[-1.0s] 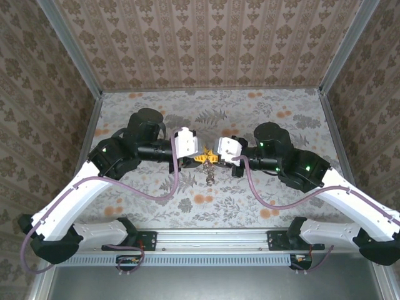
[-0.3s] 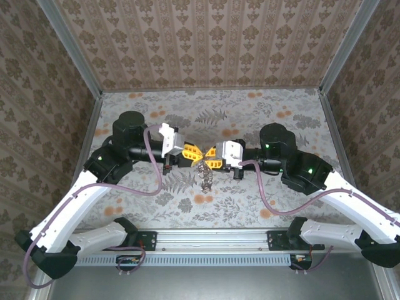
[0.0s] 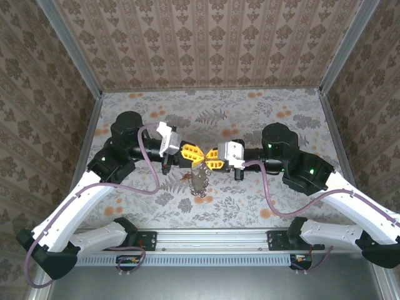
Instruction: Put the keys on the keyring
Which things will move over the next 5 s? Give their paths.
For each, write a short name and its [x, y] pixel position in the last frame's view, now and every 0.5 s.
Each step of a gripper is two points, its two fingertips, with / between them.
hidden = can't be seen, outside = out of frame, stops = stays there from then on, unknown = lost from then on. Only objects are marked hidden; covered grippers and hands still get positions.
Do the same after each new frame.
metal keyring plate with rings: [199, 178] [203, 176] [202, 175] [200, 174] [199, 174] [202, 175] [206, 175] [208, 175] [205, 175] [202, 174] [200, 174]
yellow key with red tag: [186, 178] [189, 175] [201, 171] [208, 170] [209, 173] [206, 176] [202, 178] [199, 180] [199, 178] [198, 176] [197, 174]

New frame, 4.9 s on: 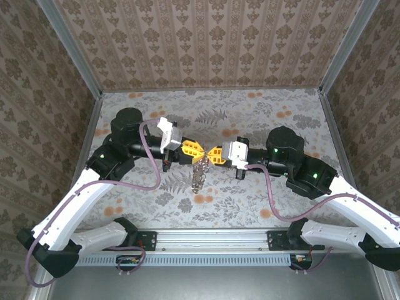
metal keyring plate with rings: [199, 174] [202, 173] [204, 176] [203, 179] [203, 174] [206, 168] [211, 168] [210, 171] stops
key with red tag: [210, 154] [211, 154] [207, 161] [206, 168] [203, 164] [204, 158] [214, 153] stops
yellow key with red tag: [198, 174] [193, 174] [198, 178] [198, 179] [195, 175] [192, 172] [189, 176] stops
robot's left gripper: [204, 154]/[204, 154] [204, 152]/[204, 152] [201, 157]/[201, 157] [198, 160]/[198, 160] [202, 148]/[202, 148] [204, 158]/[204, 158] [220, 149]/[220, 149] [214, 147]/[226, 156] [169, 134]/[189, 143] [123, 141]/[146, 140] [119, 141]/[141, 140]
robot's right gripper: [208, 156]/[208, 155] [208, 155]/[209, 153] [215, 163]/[217, 153] [218, 173]/[220, 160] [221, 168]/[232, 145] [230, 150]/[251, 134] [242, 146]/[264, 137] [248, 145]/[270, 139] [266, 145]/[289, 145] [266, 143]/[287, 142] [269, 139]/[291, 140]

